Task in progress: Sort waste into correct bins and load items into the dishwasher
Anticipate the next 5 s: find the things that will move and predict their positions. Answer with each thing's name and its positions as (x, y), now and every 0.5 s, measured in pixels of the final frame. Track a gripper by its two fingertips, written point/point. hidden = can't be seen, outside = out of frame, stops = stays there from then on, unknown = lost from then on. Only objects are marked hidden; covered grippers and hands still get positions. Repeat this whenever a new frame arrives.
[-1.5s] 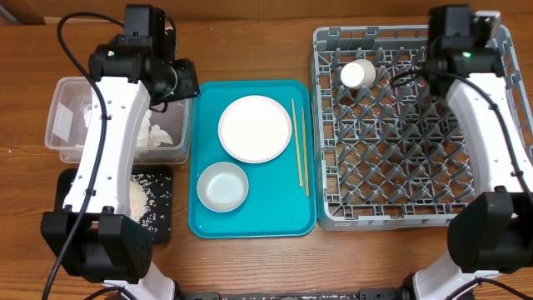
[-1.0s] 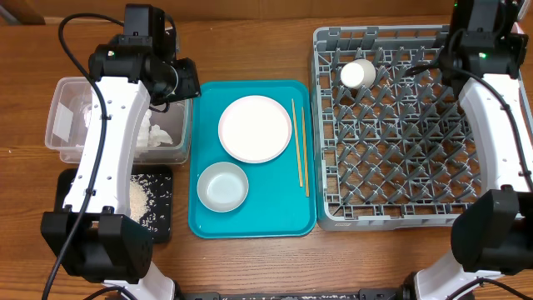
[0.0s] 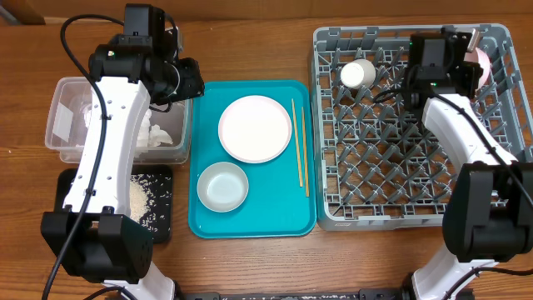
pink bowl: (473, 67) (466, 65) (459, 62) (450, 64) (438, 70) (426, 77) (419, 80) (418, 79) (417, 79) (414, 80) (411, 80)
robot's right gripper: (479, 74)/(479, 74) (464, 70)/(465, 70) (468, 55)/(468, 55) (464, 60)/(466, 59) (433, 63)/(453, 53) (399, 62)/(427, 46) (406, 67)/(440, 51) (467, 63)/(470, 64) (415, 75)/(417, 76) (401, 66)/(403, 67) (441, 68)/(443, 70)

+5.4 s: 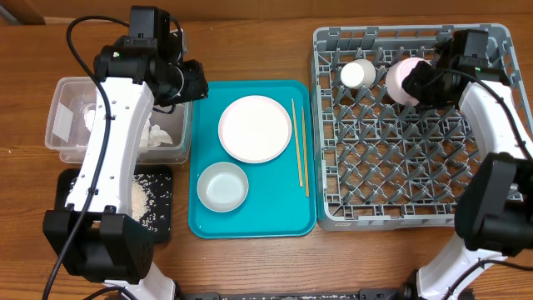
grey bowl: (222, 187) (222, 187) (222, 187) (222, 187) (225, 185) (229, 182) hidden hidden (369, 143) (376, 137) (383, 135)
robot's left gripper: (185, 92)/(207, 88) (178, 83)/(200, 76) (113, 96)/(131, 81) (114, 96)/(132, 81) (115, 99)/(134, 84) stops
robot's right gripper: (404, 83)/(408, 86) (327, 62)/(335, 62) (223, 157)/(233, 149) (206, 222)/(213, 206) (213, 208)/(216, 202) (221, 206)/(221, 206) (285, 143)/(285, 143) (351, 133)/(351, 133) (381, 135)/(381, 135) (385, 126)/(385, 126) (398, 122)/(398, 122)

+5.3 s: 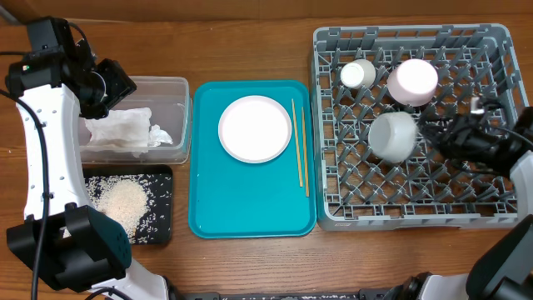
wooden chopstick: (297, 142) (297, 142) (297, 142) (297, 142) (297, 142) (297, 142) (299, 142) (299, 142) (294, 143) (288, 147) (285, 150)
pale pink plate: (255, 128) (255, 128) (255, 128) (255, 128) (255, 128) (252, 127) (248, 126) (247, 125) (246, 125) (241, 125) (234, 126)
robot's left gripper: (116, 101)/(135, 86) (120, 99)/(138, 84) (146, 90)/(167, 78) stops
robot's right gripper: (422, 119)/(425, 126) (453, 101)/(461, 112) (307, 109)/(324, 105) (290, 143)/(302, 140) (295, 145)/(301, 143) (286, 148)/(294, 146) (288, 147)/(299, 144) (286, 140)/(300, 134) (286, 149)/(303, 142) (280, 154)/(287, 151) (293, 148)/(293, 148)

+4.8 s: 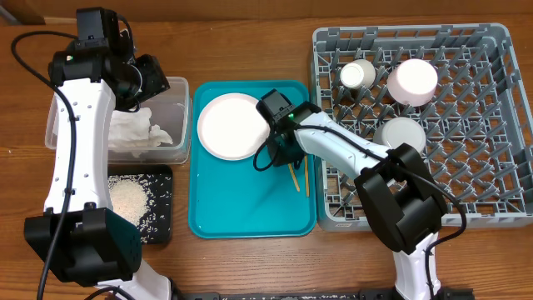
wooden chopstick: (285, 150) hidden (351, 86) (344, 92) (332, 104) (323, 113) stops
robot's left gripper: (145, 94)/(166, 82) (145, 94)/(167, 83) (222, 95)/(242, 88) (281, 113)/(301, 111) (284, 125)/(301, 120) (288, 131)/(306, 127) (298, 150)/(311, 148) (299, 152)/(308, 150) (292, 152)/(304, 150) (288, 149)/(302, 147) (282, 143)/(294, 140)
robot's right gripper: (288, 156)/(289, 155) (321, 104)/(321, 104) (352, 97)/(352, 97) (346, 103)/(346, 103) (339, 112)/(342, 111) (330, 111)/(347, 110) (347, 92)/(367, 92) (350, 93)/(371, 93) (350, 93)/(371, 93) (351, 94)/(371, 94) (369, 91)/(394, 92)

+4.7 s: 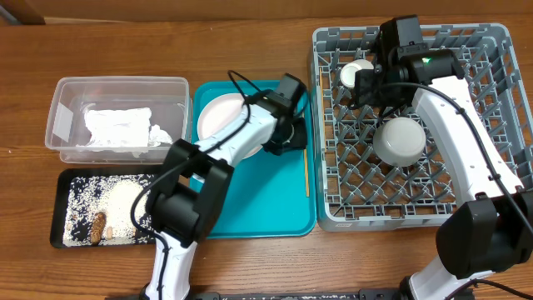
wooden chopstick: (305, 152) (305, 152) (305, 152) (305, 152) (300, 153) (289, 155) (295, 140) (313, 114) (324, 102) (330, 100) (323, 115)
robot's left gripper: (289, 147)/(301, 145) (284, 144)/(298, 141) (296, 149)/(305, 147) (296, 151)/(306, 150) (286, 156)/(301, 156) (280, 154)/(292, 155) (287, 153)/(287, 153) (310, 117)/(310, 117) (329, 94)/(329, 94) (328, 92)/(338, 91) (310, 81)/(334, 76)
robot's right gripper: (356, 94)/(377, 94) (381, 91)/(407, 93) (390, 91)/(416, 94) (390, 91)/(416, 94) (390, 91)/(416, 95) (390, 93)/(416, 96) (385, 92)/(422, 97) (383, 92)/(423, 97) (383, 92)/(423, 97) (383, 92)/(423, 97) (370, 90)/(408, 96)

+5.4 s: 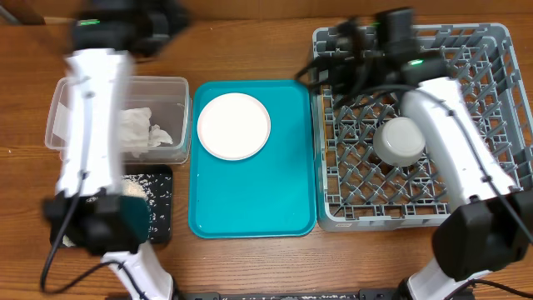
pale pink plate: (234, 126) (234, 126) (234, 126) (237, 127) (257, 119) (305, 98) (336, 85) (335, 89) (337, 111) (328, 120) (328, 120)
robot's left gripper: (163, 35)/(183, 16) (62, 73)/(79, 48) (64, 83)/(83, 58) (66, 85)/(85, 60) (68, 89)/(87, 64) (83, 87)/(104, 62) (105, 80)/(129, 57) (109, 83)/(129, 65) (104, 102)/(123, 86) (73, 158)/(100, 141) (68, 291)/(118, 249)
robot's right gripper: (293, 82)/(319, 80) (194, 164)/(216, 140) (202, 157)/(220, 136) (211, 161)/(219, 152) (220, 151)/(220, 151) (314, 43)/(314, 43) (333, 76)/(333, 76) (336, 77)/(336, 77) (346, 81)/(347, 82) (343, 79)/(369, 86) (355, 59)/(381, 61)

